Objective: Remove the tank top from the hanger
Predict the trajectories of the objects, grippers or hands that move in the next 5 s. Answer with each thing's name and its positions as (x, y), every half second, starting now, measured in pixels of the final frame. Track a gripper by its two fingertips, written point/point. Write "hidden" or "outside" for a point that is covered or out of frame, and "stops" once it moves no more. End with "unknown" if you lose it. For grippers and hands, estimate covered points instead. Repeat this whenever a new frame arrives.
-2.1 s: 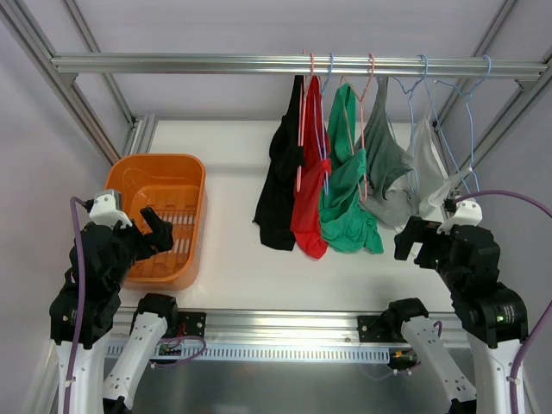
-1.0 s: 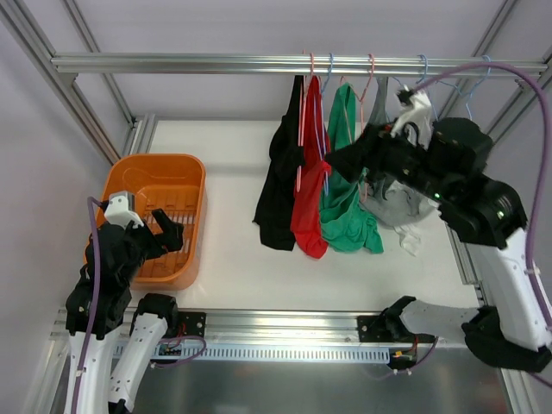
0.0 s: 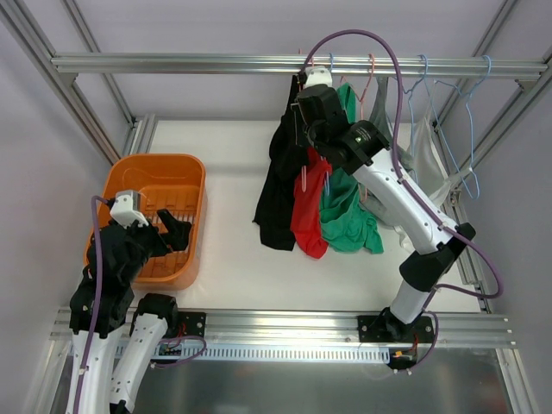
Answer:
black tank top: (280, 182) (282, 180) (283, 178) (289, 196) (299, 222) (301, 223) (302, 226) (302, 246) (297, 262) stops
pink wire hanger: (304, 121) (306, 122) (310, 129) (324, 170) (341, 211) (343, 217) (349, 240) (321, 192) (324, 158) (321, 180) (290, 126)
robot's left gripper: (158, 227)/(189, 222) (158, 227)/(189, 222) (162, 227)/(193, 224) (203, 178)/(231, 184) (268, 171)/(289, 185) (286, 170)/(286, 170) (244, 162)/(245, 162) (275, 233)/(275, 234) (243, 253)/(254, 258) (211, 225)/(241, 235) (191, 234)/(222, 243)
robot's right gripper: (302, 128)/(306, 127) (302, 124)/(303, 124) (308, 123)/(309, 123) (326, 190)/(326, 190) (354, 231)/(354, 231) (356, 238)/(357, 238) (374, 265)/(374, 265) (340, 235)/(340, 235) (339, 187)/(339, 187) (329, 201)/(329, 201) (290, 134)/(290, 134)

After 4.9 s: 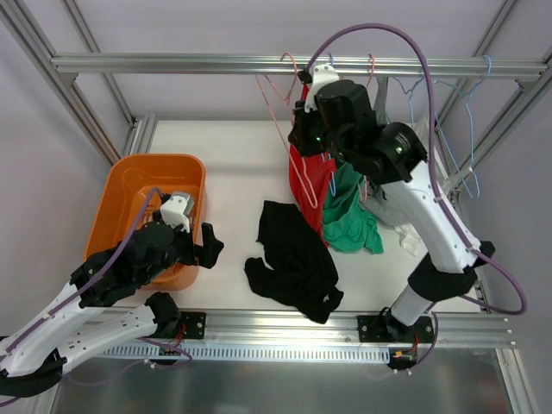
black tank top: (294, 263) (294, 263) (294, 263) (294, 263) (294, 263) (277, 251) (254, 235) (207, 187) (163, 183) (150, 195) (162, 204)
pink wire hanger: (291, 128) (285, 119) (278, 120) (274, 122) (283, 117) (279, 119) (272, 123) (264, 112) (280, 119) (289, 127) (282, 129)
robot's left gripper: (191, 234)/(222, 244) (191, 234)/(223, 244) (192, 234)/(224, 244) (238, 225)/(267, 236) (276, 234)/(301, 246) (290, 261)/(291, 261) (253, 224)/(255, 225) (187, 143)/(189, 143) (114, 141)/(116, 141) (140, 168)/(141, 167) (117, 190)/(153, 175)
robot's right gripper: (292, 136)/(292, 136) (284, 124)/(285, 124) (275, 129)/(281, 128) (292, 161)/(325, 150) (354, 215)/(384, 199) (357, 224)/(386, 207) (357, 224)/(386, 207) (358, 221)/(388, 204) (355, 219)/(385, 202) (340, 211)/(371, 195) (322, 151)/(352, 142)

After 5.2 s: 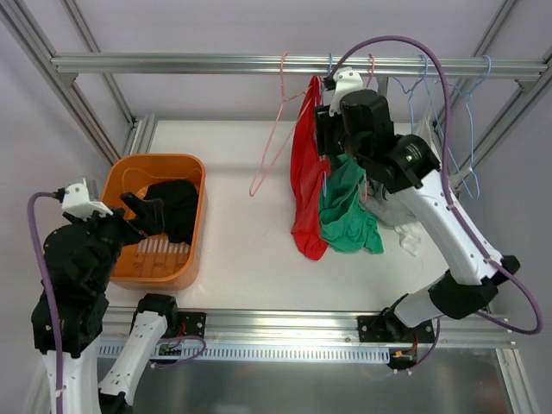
pink wire hanger: (279, 129) (273, 124) (275, 124) (270, 122) (264, 122) (270, 124) (275, 125) (271, 125) stops
red tank top: (310, 173) (311, 173) (315, 172) (321, 174) (321, 183) (322, 193) (335, 215) (349, 235) (351, 240) (342, 241) (329, 249)
blue wire hanger: (323, 124) (324, 124) (333, 123) (346, 130) (347, 155) (348, 179) (374, 206) (397, 229) (399, 243) (390, 246) (370, 193)
green tank top: (347, 188) (347, 188) (348, 188) (350, 188) (350, 188) (350, 188) (354, 187) (359, 187) (361, 189) (359, 192) (355, 195)
robot's left gripper: (124, 207)/(160, 198) (144, 220)/(178, 215) (153, 219)/(186, 220) (165, 220)/(195, 228) (183, 211)/(207, 227) (198, 200)/(216, 216) (259, 177)/(279, 201) (317, 149)/(340, 172) (326, 156)/(327, 157) (276, 149)/(277, 149) (299, 230)/(299, 230)
robot's right gripper: (317, 134)/(333, 130) (324, 126)/(326, 125) (332, 121)/(332, 121) (348, 130)/(348, 129) (345, 165)/(345, 165) (354, 184)/(354, 184) (377, 224)/(377, 224) (422, 260)/(422, 259) (417, 266)/(417, 265) (417, 285)/(417, 285) (365, 222)/(365, 222)

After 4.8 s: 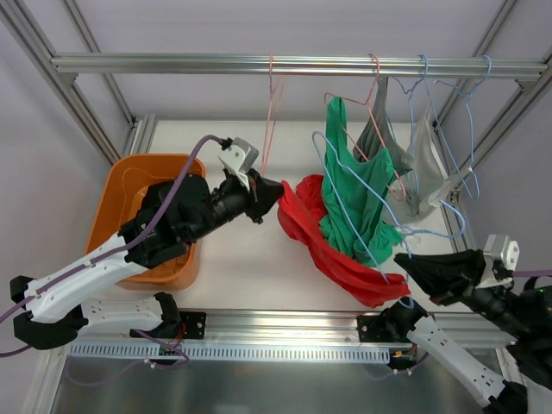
red tank top: (335, 246) (318, 254) (313, 258) (312, 258) (312, 258) (312, 258) (312, 258) (312, 258) (312, 258) (312, 260) (283, 245)
blue wire hanger: (379, 216) (350, 145) (375, 178) (347, 174) (321, 126) (304, 123) (295, 123) stops
robot's left gripper: (287, 186)/(287, 187) (291, 265)/(292, 265) (273, 252)/(282, 264) (251, 245)/(273, 265) (241, 247)/(266, 265) (240, 248)/(265, 266) (241, 250)/(266, 268) (259, 250)/(283, 266) (286, 247)/(310, 263) (304, 256)/(306, 257) (257, 239)/(258, 239)
robot's right gripper: (396, 254)/(397, 254) (350, 188)/(350, 188) (383, 208)/(383, 208) (351, 171)/(351, 171) (320, 126)/(320, 126) (299, 126)/(299, 126) (287, 128)/(299, 124) (309, 160)/(344, 147) (346, 228)/(369, 202) (357, 244)/(377, 215) (356, 246)/(377, 216)

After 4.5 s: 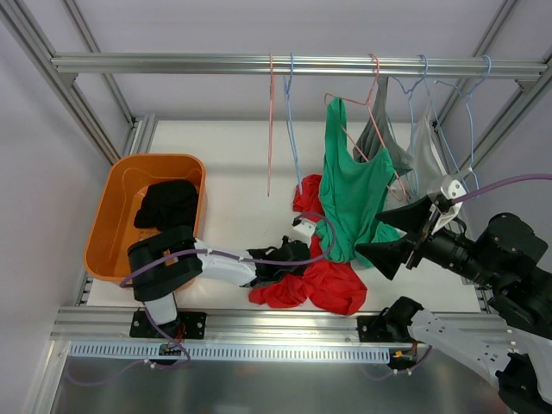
red tank top: (312, 260) (281, 243) (243, 221) (192, 180) (147, 139) (151, 180) (153, 206) (167, 216) stops
robot's left gripper: (303, 257)/(304, 257) (254, 236)/(255, 236) (210, 178)/(211, 178) (154, 99)/(155, 99) (70, 58)/(72, 57) (107, 123)/(108, 123) (129, 152)/(130, 152) (149, 214)/(177, 198) (153, 184)/(186, 176) (196, 212)/(220, 217) (203, 219)/(225, 224)
robot's right gripper: (356, 244)/(377, 215) (356, 245)/(377, 216) (359, 242)/(381, 213) (359, 239)/(382, 211) (358, 236)/(381, 208) (345, 235)/(368, 209) (335, 224)/(360, 201) (341, 217)/(369, 196) (371, 163)/(405, 156) (359, 135)/(378, 129) (362, 132)/(365, 131)

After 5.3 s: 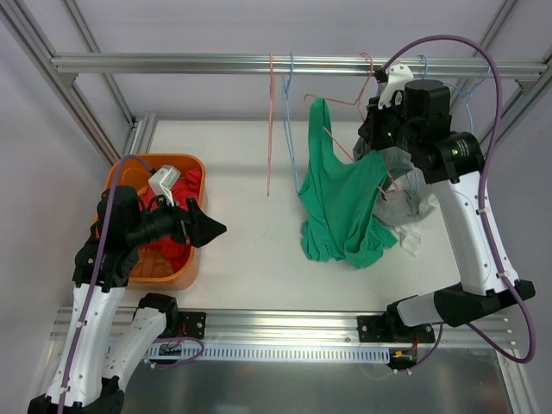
green tank top: (342, 198) (342, 190) (350, 200) (364, 236) (364, 237) (355, 241) (353, 265) (342, 276) stops
pink wire hanger: (355, 129) (360, 124) (383, 156) (408, 213) (417, 228) (411, 226) (407, 176) (404, 160) (379, 154) (345, 124) (316, 122)
robot's left gripper: (204, 218)/(225, 225) (208, 205)/(227, 215) (247, 170)/(267, 190) (341, 154)/(362, 178) (353, 159)/(353, 160) (315, 145)/(315, 145) (340, 253)/(340, 254) (316, 279)/(317, 279) (295, 258)/(317, 282) (273, 265)/(293, 289) (272, 265)/(293, 289)
robot's right gripper: (362, 130)/(362, 130) (366, 120)/(366, 120) (394, 160)/(394, 159) (421, 224)/(421, 224) (427, 232)/(428, 232) (434, 272)/(435, 272) (417, 218)/(417, 218) (449, 203)/(449, 203) (393, 183)/(393, 183) (349, 126)/(349, 125) (317, 121)/(317, 121)

